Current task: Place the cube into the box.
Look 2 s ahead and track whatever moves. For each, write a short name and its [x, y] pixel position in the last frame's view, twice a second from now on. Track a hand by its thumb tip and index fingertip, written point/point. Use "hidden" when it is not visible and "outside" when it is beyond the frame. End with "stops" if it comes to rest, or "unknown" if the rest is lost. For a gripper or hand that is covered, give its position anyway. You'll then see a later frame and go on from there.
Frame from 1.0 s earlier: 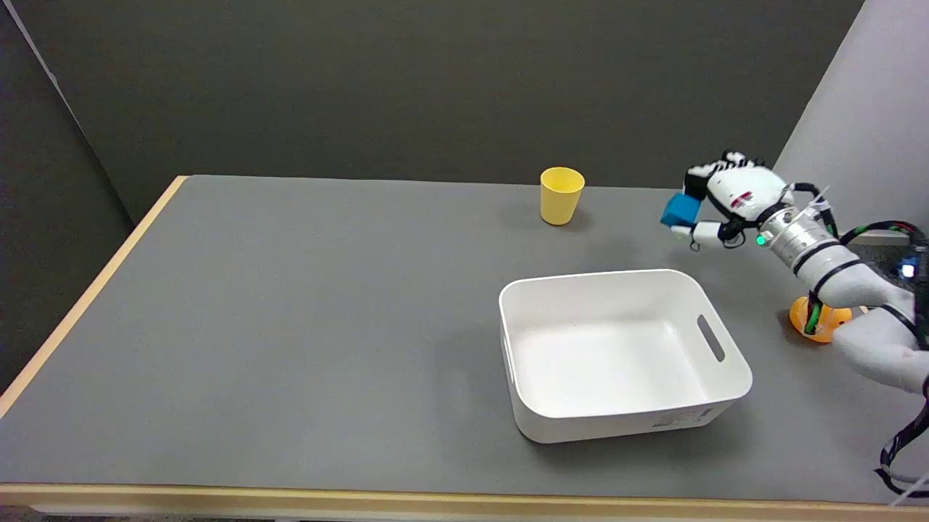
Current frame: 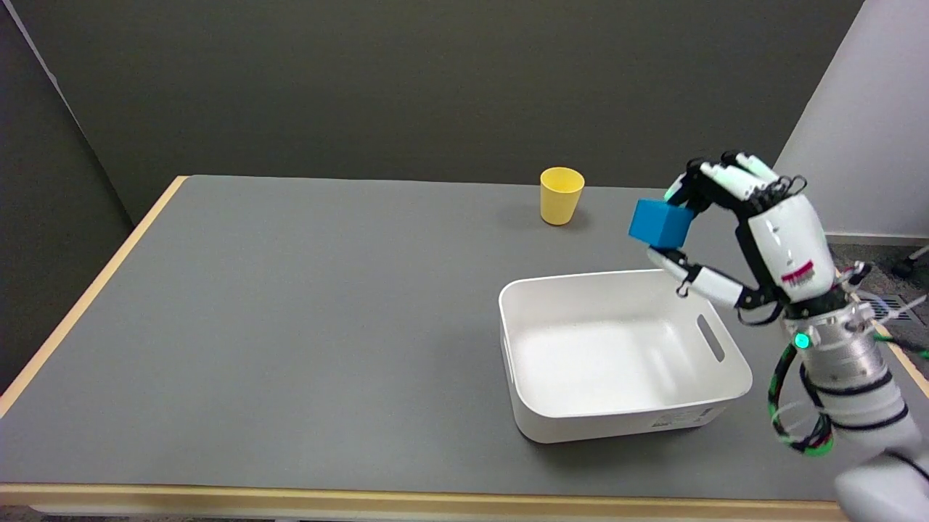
blue cube: [660, 223] [650, 269] [640, 294] [630, 313] [624, 325]
white five-fingered robot hand: [650, 252]/[672, 202] [642, 295]/[660, 246] [637, 316]/[659, 246] [634, 331]/[662, 235] [631, 341]/[663, 228]

